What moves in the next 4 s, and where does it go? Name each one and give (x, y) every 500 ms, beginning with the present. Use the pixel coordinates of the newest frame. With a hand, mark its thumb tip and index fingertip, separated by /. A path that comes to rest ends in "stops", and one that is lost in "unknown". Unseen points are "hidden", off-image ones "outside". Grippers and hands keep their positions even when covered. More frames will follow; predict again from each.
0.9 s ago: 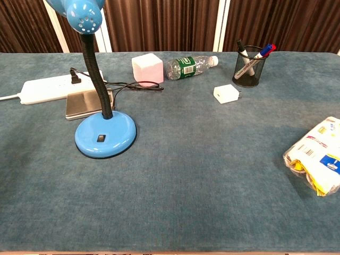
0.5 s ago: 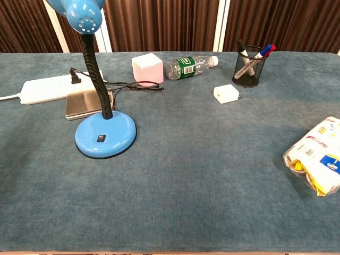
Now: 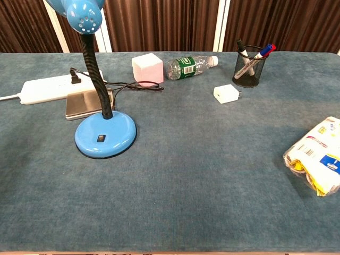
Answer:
five-fingered robot hand: outside outside (21, 148)/(51, 113) (60, 159)/(87, 127) (69, 164)/(96, 132) (74, 167)/(102, 136) (74, 168)/(103, 138) (72, 166)/(99, 137) outside

